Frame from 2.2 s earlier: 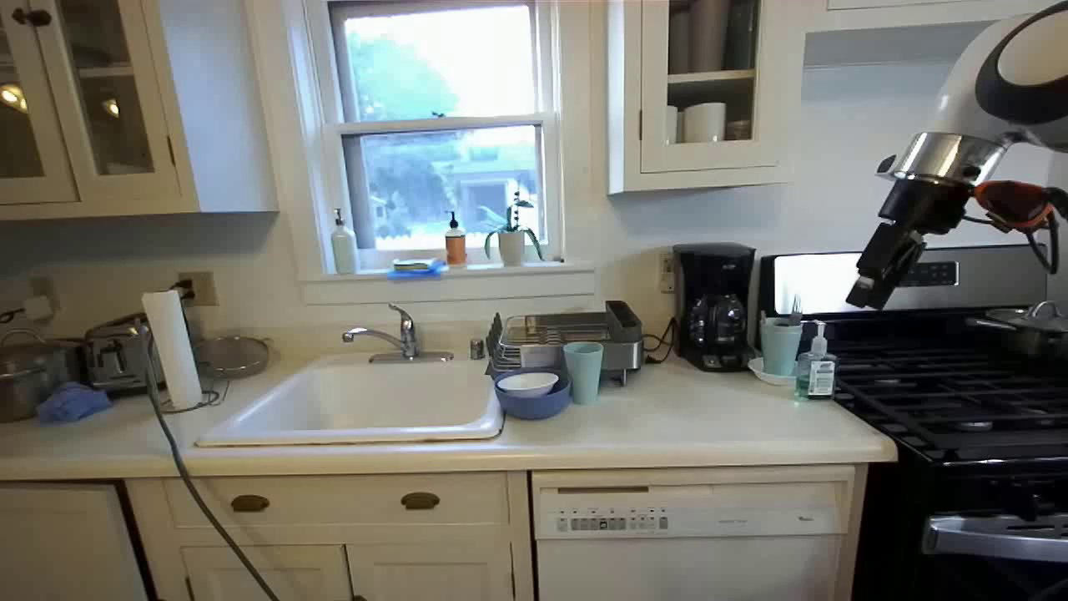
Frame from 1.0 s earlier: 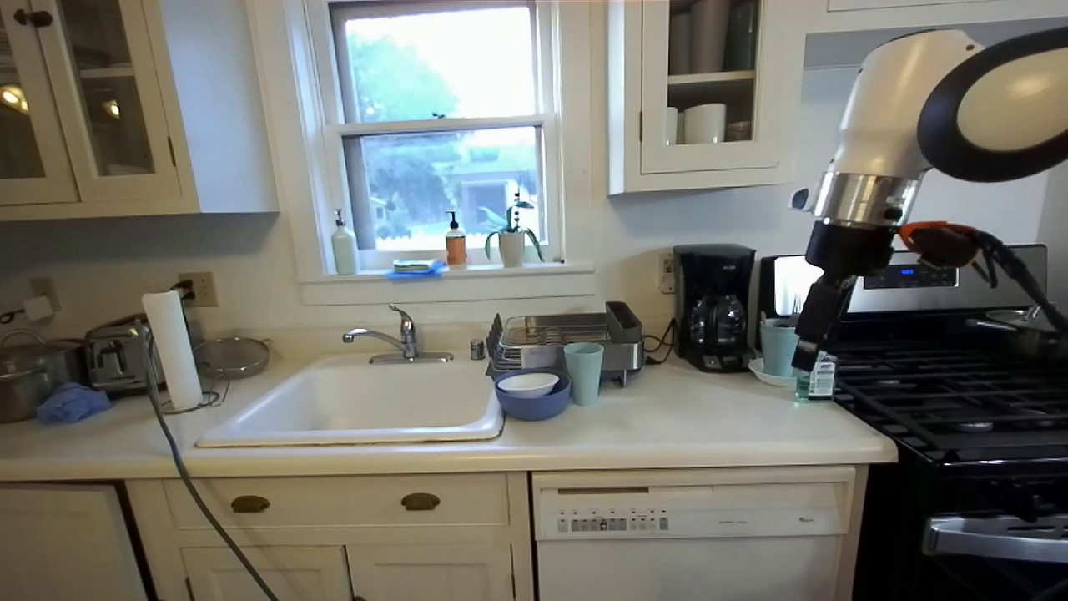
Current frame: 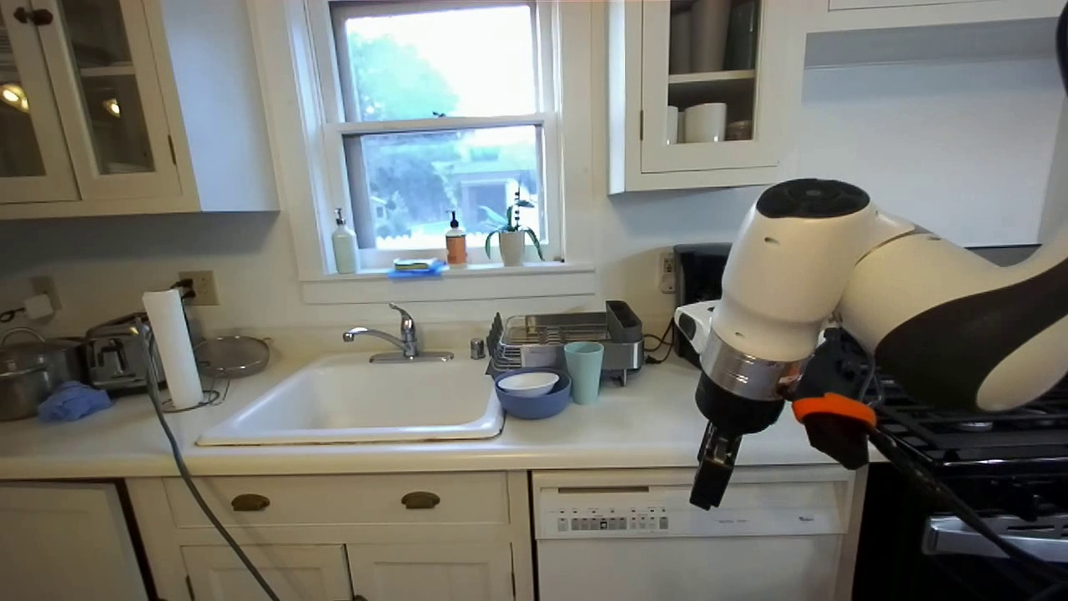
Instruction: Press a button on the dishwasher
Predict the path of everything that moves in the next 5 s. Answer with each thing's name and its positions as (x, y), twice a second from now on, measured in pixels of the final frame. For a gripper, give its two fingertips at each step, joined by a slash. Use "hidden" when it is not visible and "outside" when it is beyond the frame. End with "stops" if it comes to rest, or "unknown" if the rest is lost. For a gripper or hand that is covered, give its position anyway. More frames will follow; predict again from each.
gripper: (713, 444)/(698, 499) (711, 436)/(689, 496) (724, 467)/(706, 533) (726, 463)/(708, 528) (710, 468)/(697, 537) (645, 508)/(639, 545) (604, 528)/(603, 530) (593, 527)/(593, 528) (595, 526)/(595, 526) (599, 534)/(599, 534) (591, 536)/(591, 537)

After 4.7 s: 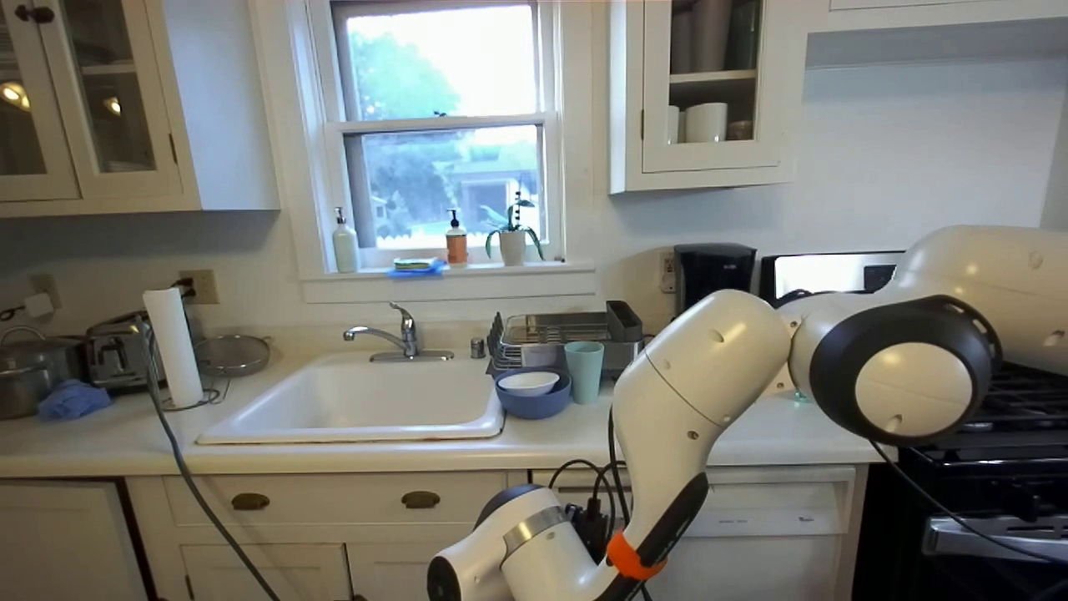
gripper: (597, 537)/(597, 537) (589, 535)/(589, 535) (589, 527)/(589, 528) (590, 525)/(590, 526) (585, 529)/(585, 530) (580, 531)/(580, 531) stops

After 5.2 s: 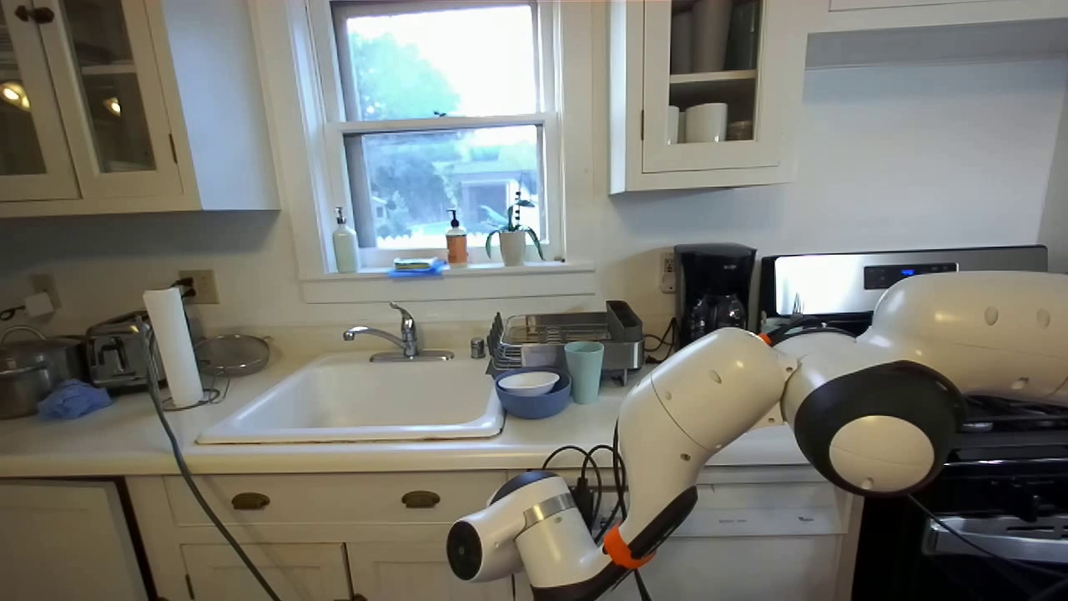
gripper: (577, 526)/(577, 527) (577, 523)/(577, 523) (577, 523)/(577, 524) (577, 528)/(577, 529) (581, 535)/(581, 535) (582, 556)/(582, 557) (562, 553)/(562, 554) (563, 531)/(563, 532) (542, 508)/(542, 509) (542, 486)/(541, 487) (624, 425)/(603, 440)

